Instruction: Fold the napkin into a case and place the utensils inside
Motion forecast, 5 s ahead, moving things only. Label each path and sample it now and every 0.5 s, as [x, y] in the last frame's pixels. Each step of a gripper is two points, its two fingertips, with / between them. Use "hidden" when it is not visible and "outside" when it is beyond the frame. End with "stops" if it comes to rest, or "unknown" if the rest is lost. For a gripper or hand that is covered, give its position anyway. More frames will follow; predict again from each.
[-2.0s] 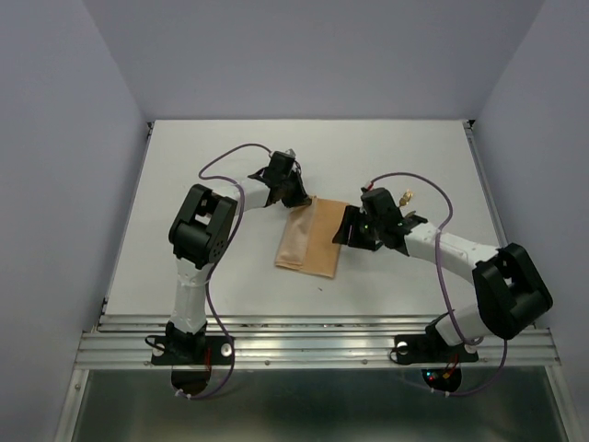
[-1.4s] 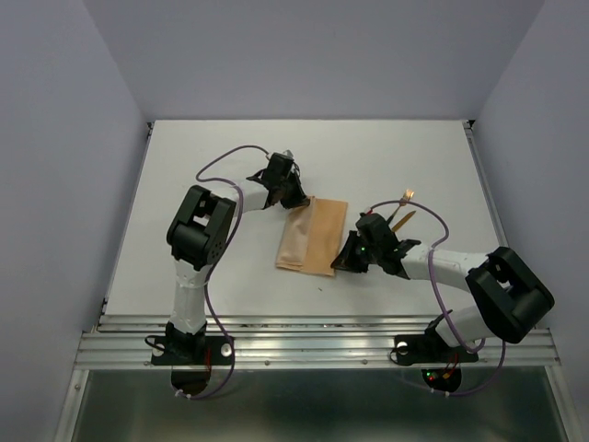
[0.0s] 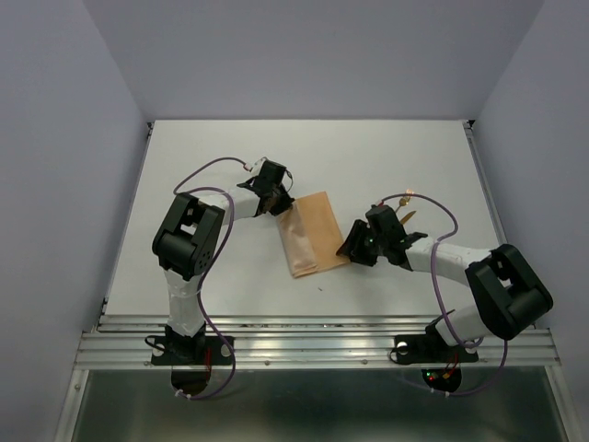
tan cloth napkin: [313, 234] [311, 234] [308, 233] [298, 237] [300, 237] [307, 237] stops
robot's right gripper: [337, 253]/[348, 258] [344, 254]/[344, 254] [324, 246]/[324, 246] [305, 249]/[305, 249] [320, 236]/[340, 233] [328, 241]/[341, 244] [318, 211]/[332, 213] [325, 207]/[325, 207] [320, 205]/[320, 205] [299, 203]/[299, 203] [312, 201]/[323, 202]

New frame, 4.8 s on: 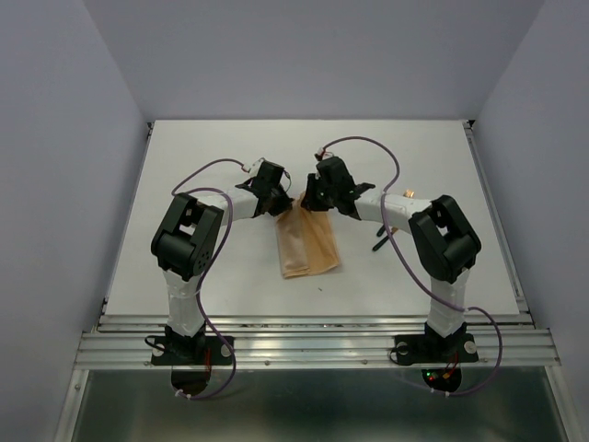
tan cloth napkin: [306, 239] [307, 237] [308, 237] [306, 237] [306, 238] [303, 240] [297, 241] [293, 240] [290, 239] [291, 239] [295, 240]
robot's left gripper: [289, 206]/[289, 206] [289, 206]/[289, 206] [290, 206]/[290, 206] [290, 206]/[290, 206] [290, 206]/[290, 206] [290, 206]/[290, 206] [291, 206]/[291, 206] [285, 209]/[285, 209] [264, 211]/[264, 211] [270, 218]/[270, 218] [274, 217]/[274, 217]
robot's right gripper: [305, 202]/[308, 202] [323, 204]/[335, 204] [318, 209]/[322, 208] [320, 207]/[320, 207] [315, 207]/[315, 207] [302, 203]/[302, 203] [293, 211]/[293, 211] stops

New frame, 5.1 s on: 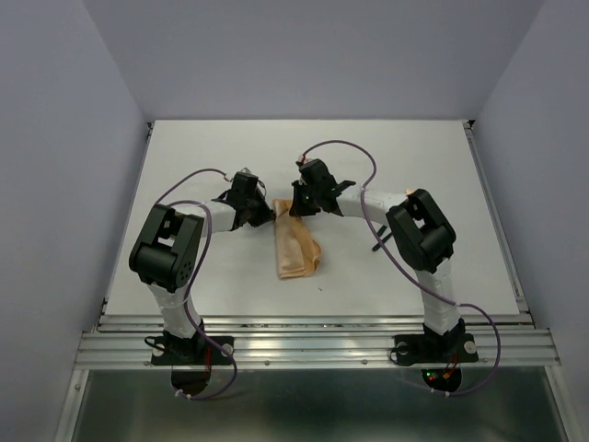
robot's left gripper: [274, 217]/[274, 217] [278, 216]/[278, 216] [278, 216]/[278, 216] [278, 216]/[278, 216] [279, 216]/[279, 216] [279, 216]/[279, 216] [264, 218]/[264, 218] [264, 199]/[267, 197] [264, 202]/[265, 202] [265, 208]/[270, 205] [250, 208]/[256, 204]
robot's right gripper: [291, 213]/[291, 213] [288, 208]/[288, 208] [283, 205]/[283, 205] [284, 206]/[284, 206] [279, 205]/[279, 205] [280, 210]/[280, 210] [280, 211]/[280, 211] [272, 212]/[284, 211] [280, 212]/[290, 211] [302, 233]/[307, 233] [299, 250]/[318, 250]

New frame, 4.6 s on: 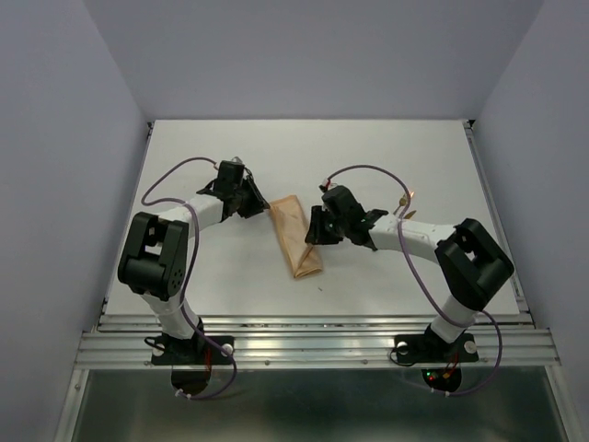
tan cloth napkin: [295, 238] [298, 235] [301, 233] [303, 231] [304, 231] [304, 231] [304, 231] [304, 231] [305, 233] [306, 239] [312, 246]
robot's left gripper: [262, 209]/[268, 206] [251, 210]/[256, 207] [252, 212]/[257, 209] [249, 219]/[254, 216] [246, 220]/[252, 216] [229, 219]/[234, 214] [231, 221]/[235, 216] [232, 219]/[236, 214] [233, 220]/[237, 215] [247, 229]/[253, 225] [262, 228]/[266, 226]
robot's right gripper: [305, 240]/[312, 240] [299, 253]/[318, 253] [309, 254]/[309, 254] [320, 247]/[325, 245] [319, 226]/[334, 221] [274, 213]/[287, 208] [277, 209]/[285, 205] [278, 212]/[286, 208] [282, 209]/[282, 209] [279, 215]/[279, 215] [283, 224]/[283, 224]

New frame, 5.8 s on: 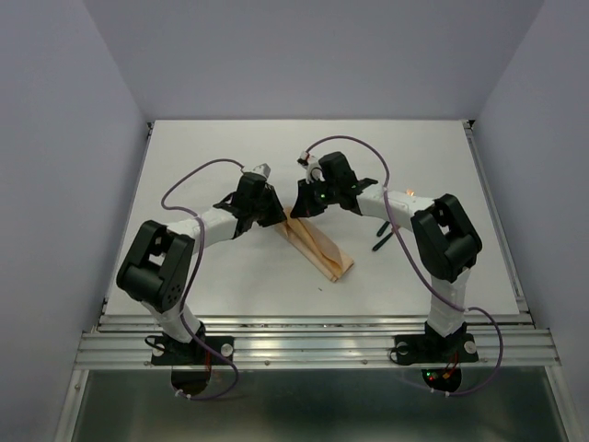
tan cloth napkin: [316, 245] [317, 245] [318, 246] [318, 246] [319, 248] [319, 249] [320, 249] [321, 249] [323, 249] [326, 249] [328, 253]
robot's left gripper: [287, 217]/[288, 217] [286, 223]/[291, 222] [283, 224]/[289, 223] [286, 225]/[288, 224] [288, 224]/[288, 224] [289, 219]/[289, 219] [286, 225]/[293, 224] [288, 226]/[291, 226] [291, 226]/[291, 226] [293, 226]/[293, 226] [298, 226]/[298, 226]
robot's right gripper: [291, 214]/[291, 214] [294, 213]/[294, 213] [294, 212]/[294, 212] [297, 213]/[297, 213] [298, 214]/[298, 214] [299, 216]/[299, 216] [299, 216]/[299, 216] [299, 216]/[299, 216] [299, 216]/[299, 216] [304, 221]/[304, 221] [309, 229]/[309, 229]

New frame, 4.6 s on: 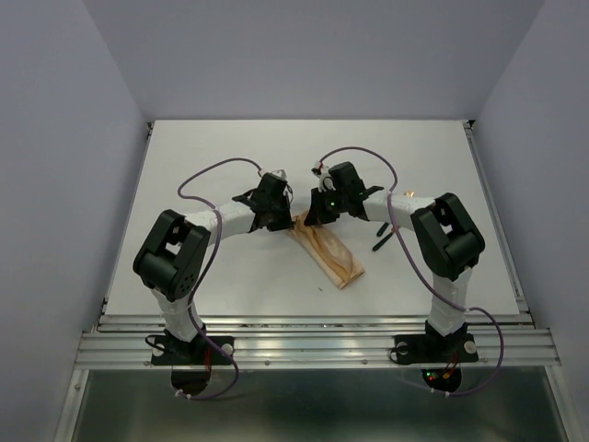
robot's right gripper: [306, 223]/[306, 223] [309, 230]/[309, 230] [305, 229]/[305, 229] [304, 228]/[304, 228] [299, 225]/[304, 224] [302, 217]/[305, 217] [303, 224]/[303, 224] [297, 226]/[297, 226] [294, 226]/[294, 226] [298, 210]/[300, 210] [301, 216]/[301, 216]

